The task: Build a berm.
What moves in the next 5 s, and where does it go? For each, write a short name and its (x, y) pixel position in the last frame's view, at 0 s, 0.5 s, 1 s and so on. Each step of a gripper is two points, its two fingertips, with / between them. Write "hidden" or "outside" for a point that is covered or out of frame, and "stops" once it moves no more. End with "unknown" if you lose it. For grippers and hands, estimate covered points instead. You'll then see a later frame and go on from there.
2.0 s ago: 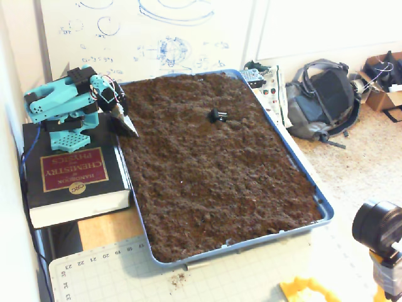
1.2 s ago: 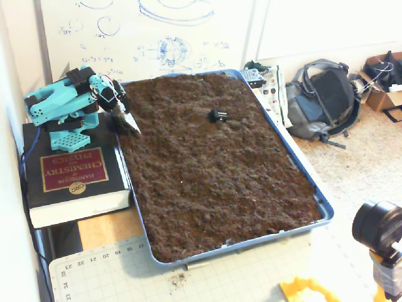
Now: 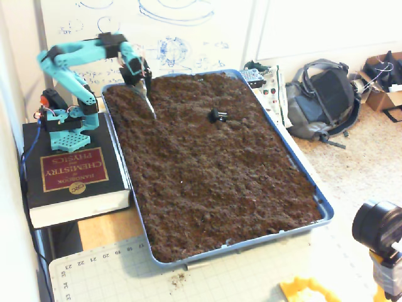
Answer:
metal scoop blade: (144, 96) (145, 101) (130, 98) (131, 99) (138, 102) (150, 103) (163, 102) (171, 97) (170, 92) (146, 106) (149, 125)
robot gripper: (144, 94)/(149, 92) (146, 101)/(151, 102) (131, 96)/(136, 96) (132, 98)/(137, 99) (141, 98)/(146, 99) (155, 99)/(160, 99) (165, 98)/(170, 99) (172, 96)/(177, 95) (172, 89)/(177, 89) (152, 100)/(157, 101) (154, 120)/(159, 122)

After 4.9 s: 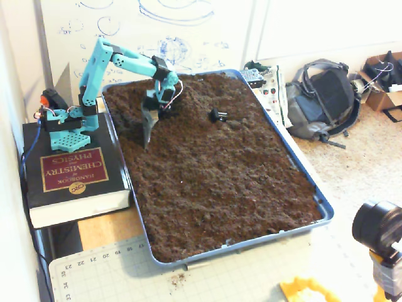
metal scoop blade: (148, 124) (153, 129) (156, 131) (158, 130) (186, 115) (173, 116) (165, 123) (166, 140) (172, 146) (179, 147) (193, 141)
robot gripper: (153, 120)/(158, 121) (158, 124)/(163, 125) (163, 126)/(168, 127) (165, 124)/(170, 125) (189, 110)/(194, 109) (177, 110)/(183, 110) (171, 117)/(177, 118) (174, 136)/(180, 138) (180, 141)/(186, 142) (185, 141)/(191, 141) (196, 134)/(202, 132)

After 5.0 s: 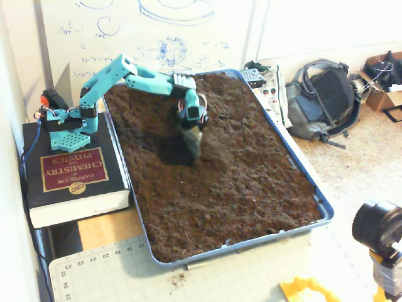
metal scoop blade: (193, 141) (201, 128) (224, 102) (239, 101) (241, 123) (236, 136) (229, 141) (222, 140) (213, 131) (224, 115) (231, 103)
robot gripper: (196, 134)/(202, 132) (202, 122)/(208, 120) (223, 99)/(228, 95) (237, 102)/(241, 99) (240, 126)/(244, 123) (235, 138)/(238, 136) (227, 140)/(231, 138) (220, 138)/(224, 136) (212, 128)/(217, 126) (221, 114)/(226, 111) (228, 103)/(233, 100)

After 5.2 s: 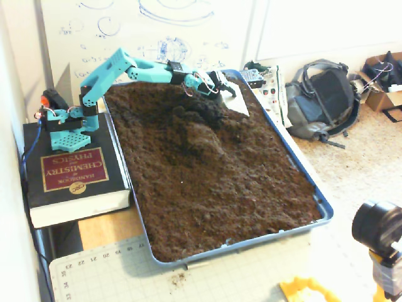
metal scoop blade: (234, 99) (227, 105) (220, 112) (211, 116) (202, 115) (204, 111) (214, 99) (213, 97) (207, 100) (201, 102) (198, 102)
robot gripper: (231, 99)/(236, 96) (225, 105)/(229, 103) (219, 111)/(223, 109) (210, 115)/(214, 113) (202, 113)/(207, 111) (203, 107)/(208, 104) (212, 95)/(216, 93) (210, 94)/(215, 92) (204, 98)/(208, 95) (198, 98)/(203, 96) (196, 99)/(200, 96)

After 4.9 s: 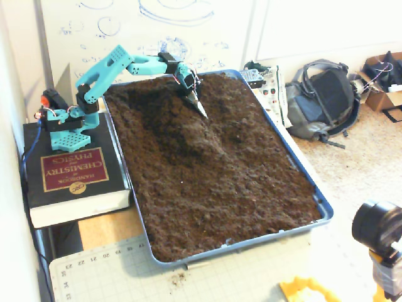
metal scoop blade: (197, 103) (204, 102) (211, 101) (215, 109) (217, 123) (218, 138) (215, 141) (209, 138) (206, 128) (218, 95) (186, 99)
robot gripper: (194, 99)/(199, 96) (202, 98)/(207, 95) (210, 97)/(215, 95) (214, 106)/(219, 104) (216, 121)/(221, 119) (218, 137)/(223, 134) (216, 140)/(221, 138) (210, 136)/(215, 134) (207, 126)/(212, 124) (216, 93)/(221, 90) (185, 95)/(190, 92)

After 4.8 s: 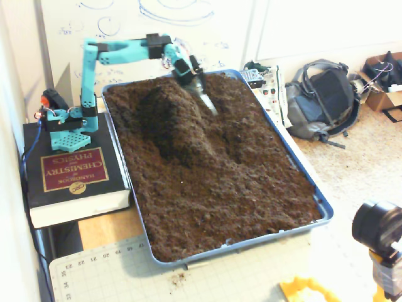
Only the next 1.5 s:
metal scoop blade: (203, 96) (161, 103) (139, 113) (131, 123)
robot gripper: (200, 92)/(205, 89) (162, 100)/(168, 98) (138, 106)/(143, 104) (130, 118)/(135, 116)

